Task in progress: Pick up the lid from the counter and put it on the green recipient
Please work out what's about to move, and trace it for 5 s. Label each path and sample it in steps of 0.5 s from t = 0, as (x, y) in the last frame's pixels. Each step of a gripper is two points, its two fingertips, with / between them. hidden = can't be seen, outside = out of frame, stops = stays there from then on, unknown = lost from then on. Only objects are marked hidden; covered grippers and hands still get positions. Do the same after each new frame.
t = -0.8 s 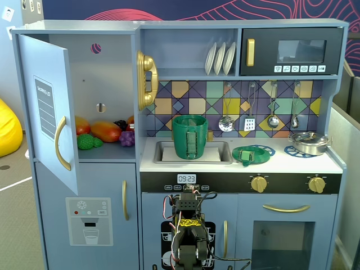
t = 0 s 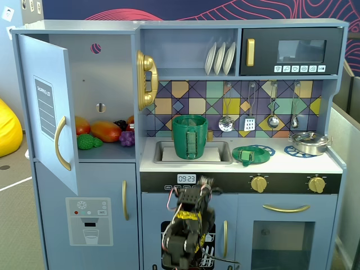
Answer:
green lid: (251, 155) (251, 155) (251, 155) (251, 155) (250, 155) (250, 155) (238, 146) (220, 131) (201, 115) (192, 114) (188, 115)
black robot gripper: (204, 191)/(210, 192) (222, 166)/(234, 169) (234, 162)/(249, 166) (242, 163)/(258, 166) (242, 159)/(255, 162) (243, 156)/(253, 157) (232, 146)/(241, 146) (214, 131)/(223, 131) (197, 115)/(205, 115) (189, 113)/(198, 113) (187, 114)/(196, 114)

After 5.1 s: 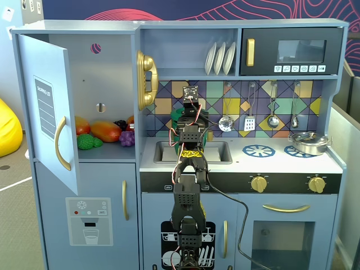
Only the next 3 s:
black robot gripper: (187, 114)/(196, 114) (188, 117)/(197, 117) (183, 117)/(204, 118) (179, 114)/(200, 114) (185, 172)/(197, 172) (188, 196)/(194, 196) (188, 199)/(193, 199)

